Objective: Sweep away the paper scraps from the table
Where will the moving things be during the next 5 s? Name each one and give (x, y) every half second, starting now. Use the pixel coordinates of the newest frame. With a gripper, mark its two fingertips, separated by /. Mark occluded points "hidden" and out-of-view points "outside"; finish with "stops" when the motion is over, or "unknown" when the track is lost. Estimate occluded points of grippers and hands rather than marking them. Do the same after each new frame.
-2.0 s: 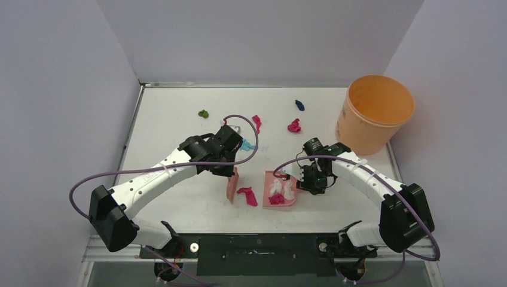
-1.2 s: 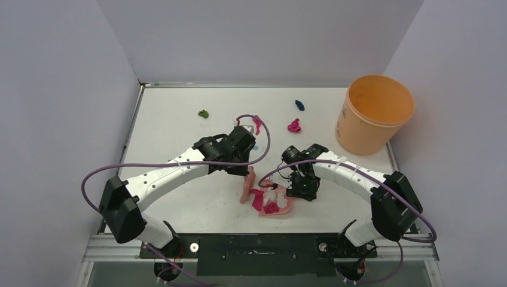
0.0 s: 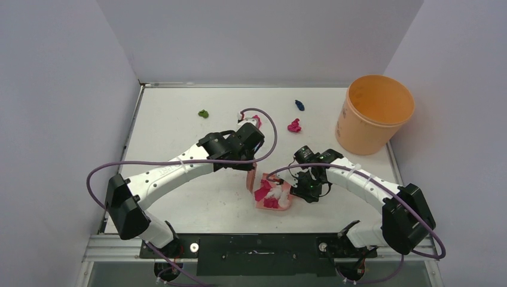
pink hand brush: (251, 175) (233, 173) (218, 175) (213, 172) (213, 173) (213, 174) (213, 174) (212, 174) (209, 172) (197, 162) hidden
pink dustpan: (276, 193) (275, 190) (274, 165) (281, 123) (331, 85) (376, 82) (403, 88) (413, 87) (412, 81) (387, 69) (321, 116)
folded magenta paper scrap: (262, 190) (262, 188) (261, 160) (270, 115) (324, 74) (365, 81) (380, 99) hidden hidden hidden hidden
crumpled magenta paper scrap: (271, 203) (270, 200) (267, 174) (271, 131) (320, 89) (367, 92) (388, 107) hidden hidden hidden hidden
white paper scrap: (278, 193) (277, 191) (275, 167) (282, 126) (333, 88) (376, 90) hidden hidden hidden hidden hidden
robot's left gripper: (247, 165)/(250, 165) (231, 164)/(234, 164) (208, 175)/(210, 176) (203, 175)/(205, 176) (205, 176)/(207, 176) (204, 176)/(207, 176) (204, 176)/(206, 176) (204, 176)/(206, 176) (201, 175)/(203, 175) (191, 166)/(194, 166) (165, 138)/(167, 138)
robot's right gripper: (308, 201)/(309, 194) (307, 200)/(308, 193) (301, 181)/(303, 175) (304, 149)/(309, 143) (343, 116)/(350, 113) (406, 116)/(414, 112) (441, 107)/(444, 98) (442, 100)/(444, 91) (443, 98)/(447, 89) (418, 96)/(425, 89) (340, 132)/(345, 126)

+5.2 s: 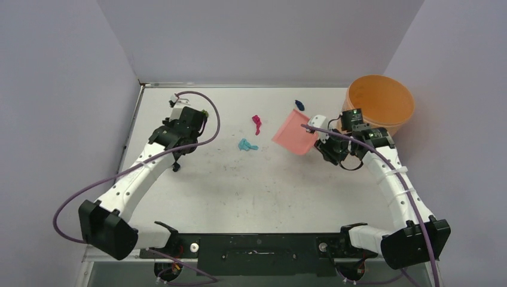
pink hand brush: hidden (191, 161) (223, 153) hidden hidden hidden hidden (253, 143) hidden (263, 144) (253, 160)
pink dustpan: (297, 133) (296, 157) (302, 173) (301, 182) (299, 184) (297, 194) (296, 193) (297, 190) (302, 187) (303, 190) (301, 195)
green paper scrap: (204, 114) hidden hidden hidden hidden hidden hidden (261, 157) (261, 157) (261, 157) hidden
light blue paper scrap: (247, 145) (247, 145) (247, 145) (247, 145) (247, 145) (250, 149) (262, 166) (269, 175) stops
thin magenta paper scrap: (257, 124) (257, 124) (257, 124) (257, 124) (257, 124) (257, 124) hidden hidden (257, 124) hidden (252, 169)
black paper scrap: (174, 165) (183, 165) (226, 170) (246, 174) (246, 174) (246, 174) (246, 174) (246, 174) (246, 174) (246, 176) (245, 181)
robot's left gripper: (168, 141)/(170, 141) (191, 151)/(193, 152) (238, 147)/(240, 147) (213, 106)/(216, 107) (204, 96)/(206, 97) (223, 107)/(224, 109) (262, 138)/(263, 140) (257, 114)/(259, 115) (268, 110)/(269, 112) (261, 136)/(261, 138) (255, 153)/(256, 155)
robot's right gripper: (325, 157)/(329, 151) (325, 179)/(329, 173) (331, 186)/(335, 181) (331, 196)/(334, 190) (329, 199)/(332, 193) (328, 206)/(330, 199) (326, 204)/(328, 198) (328, 204)/(330, 198) (334, 202)/(338, 196) (334, 204)/(337, 198) (332, 206)/(334, 199)

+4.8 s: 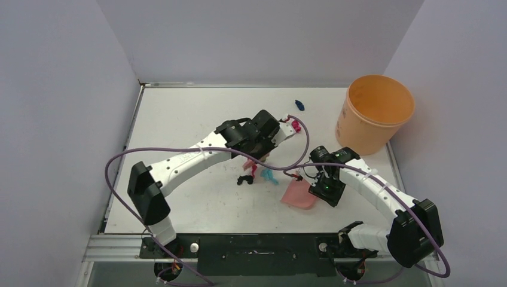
pink hand brush: (253, 160) hidden (224, 169) (254, 171) (279, 173) (271, 153) (280, 154) (304, 160) (320, 165) (315, 153) (262, 152)
pink dustpan: (302, 194) (299, 197) (293, 191) (288, 190) (293, 187) (314, 181) (343, 190) (343, 190) (334, 186) (328, 181) (332, 153)
green paper scrap: hidden (261, 157) (261, 157) (262, 158) hidden hidden (311, 175) (313, 176) (321, 186) (318, 185) (321, 159)
light blue paper scrap: (269, 175) (269, 175) (269, 175) (275, 177) (298, 184) (318, 177) (347, 186) (347, 185) (341, 180) (334, 174) (337, 146)
thin magenta paper scrap: (253, 169) (252, 170) (252, 170) (264, 175) (295, 187) (313, 181) (340, 189) (339, 187) (334, 182) (327, 177) (332, 150)
black paper scrap: (245, 180) (245, 182) (245, 182) (260, 184) (284, 193) (302, 186) (329, 192) (327, 189) (330, 191) (326, 189) (329, 163)
robot's left gripper: (258, 152)/(259, 154) (225, 144)/(227, 145) (230, 159)/(232, 160) (263, 160)/(265, 160) (275, 159)/(277, 160) (266, 138)/(268, 139) (278, 145)/(280, 146) (302, 148)/(304, 149) (319, 161)/(321, 162) (313, 144)/(315, 145) (262, 139)/(265, 140)
robot's right gripper: (333, 205)/(336, 199) (332, 204)/(333, 197) (326, 196)/(327, 190) (320, 197)/(321, 190) (324, 197)/(326, 191) (341, 196)/(343, 190) (380, 211)/(384, 205) (378, 208)/(380, 203) (365, 203)/(368, 198) (356, 202)/(359, 196) (360, 179)/(363, 173)

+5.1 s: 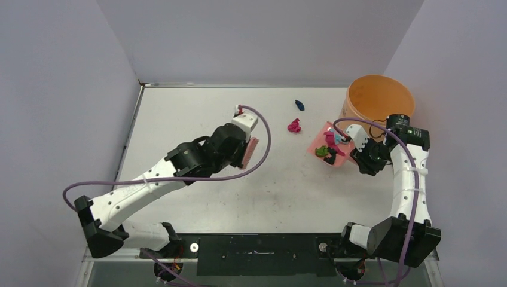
pink hand brush: (248, 152) (234, 175) (234, 174) (234, 173) (235, 172) (246, 156) (271, 110) (296, 105) (292, 122) (270, 141) (248, 147)
pink dustpan: (333, 145) (357, 97) (399, 79) (410, 81) (416, 82) (392, 82) (345, 129) (331, 156) (330, 165) (330, 166) (323, 170)
green paper scrap: (322, 151) (348, 104) (386, 88) hidden hidden hidden hidden hidden hidden hidden hidden
light blue paper scrap: (338, 138) (364, 97) hidden hidden hidden hidden hidden hidden hidden hidden hidden
thin magenta paper scrap: (333, 143) (360, 95) (392, 75) hidden hidden hidden hidden hidden hidden hidden hidden
round magenta paper scrap: (294, 126) (294, 126) (294, 126) (294, 126) (294, 126) (294, 126) (294, 126) (294, 126) (284, 134) (264, 155) (248, 172)
dark blue paper scrap: (299, 105) (299, 105) (299, 105) (299, 105) (299, 105) (299, 105) (299, 105) hidden (279, 118) hidden hidden
black paper scrap: (330, 156) (355, 110) (392, 96) hidden hidden hidden hidden hidden hidden hidden hidden
robot's left gripper: (242, 150)/(245, 151) (227, 173)/(229, 174) (227, 172)/(229, 173) (226, 171)/(228, 172) (226, 171)/(228, 172) (238, 155)/(240, 156) (262, 107)/(264, 107) (287, 104)/(288, 103) (287, 120)/(288, 119) (247, 161)/(248, 159) (241, 140)/(242, 140)
robot's right gripper: (361, 171)/(365, 165) (379, 127)/(386, 122) (425, 112)/(434, 106) (438, 104)/(443, 96) (444, 104)/(449, 95) (416, 117)/(424, 111) (360, 165)/(366, 160) (353, 185)/(358, 180) (355, 195)/(360, 190) (360, 192)/(365, 186) (356, 190)/(360, 184)

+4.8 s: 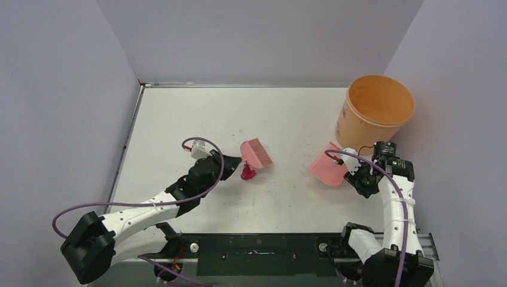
pink hand brush: (253, 155) (238, 131) (224, 171) (253, 179) (240, 157) (235, 149) (260, 160) (254, 148) (260, 164) (266, 161) (235, 154)
pink dustpan: (330, 166) (307, 180) (291, 189) (284, 185) (284, 183) (284, 182) (284, 182) (284, 182) (284, 182) (284, 183) (281, 173)
round magenta paper scrap: (248, 172) (248, 172) (248, 172) (275, 182) (287, 177) (288, 178) (289, 177) (289, 177) (289, 177) (290, 180) (288, 171)
dark blue paper scrap: hidden (247, 157) (247, 157) hidden (247, 157) (247, 157) (262, 174) (265, 178) (268, 178) (275, 180) (273, 170)
robot's left gripper: (239, 159)/(240, 158) (231, 128)/(233, 127) (227, 159)/(230, 160) (250, 166)/(252, 167) (239, 147)/(242, 148) (239, 136)/(241, 137) (259, 147)/(261, 148) (249, 136)/(251, 137) (254, 153)/(256, 154) (262, 150)/(264, 150) (228, 145)/(230, 145)
robot's right gripper: (359, 191)/(363, 186) (342, 192)/(344, 185) (323, 199)/(325, 193) (315, 197)/(317, 191) (314, 196)/(316, 190) (314, 196)/(316, 190) (315, 195)/(317, 189) (314, 195)/(317, 189) (314, 195)/(317, 189) (315, 199)/(317, 193) (311, 195)/(313, 189)

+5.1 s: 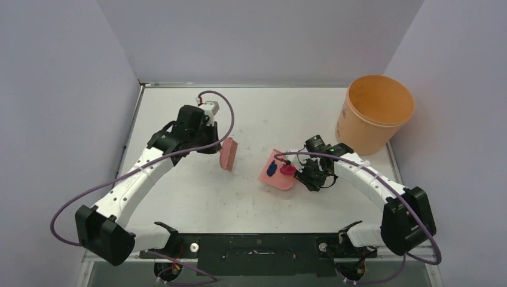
pink hand brush: (227, 153) (218, 153) (216, 151) stops
pink dustpan: (280, 170) (278, 144) (301, 120) (337, 87) (377, 78) (400, 86) (408, 86) (410, 80) (385, 82) (320, 137) (288, 183)
round magenta paper scrap: (288, 169) (288, 144) (309, 123) (342, 95) (374, 84) hidden hidden hidden hidden hidden hidden
dark blue paper scrap: (272, 168) (278, 152) (301, 134) (332, 103) (370, 94) (393, 103) hidden hidden hidden hidden hidden
robot's left gripper: (219, 146)/(221, 147) (209, 150)/(211, 150) stops
robot's right gripper: (310, 188)/(312, 183) (303, 173)/(306, 167) (306, 150)/(311, 145) (342, 120)/(349, 117) (388, 116)/(396, 114) (423, 122)/(431, 117) (433, 107)/(437, 99) (437, 108)/(441, 100) (415, 109)/(423, 103) (344, 159)/(347, 153) (318, 199)/(319, 193)

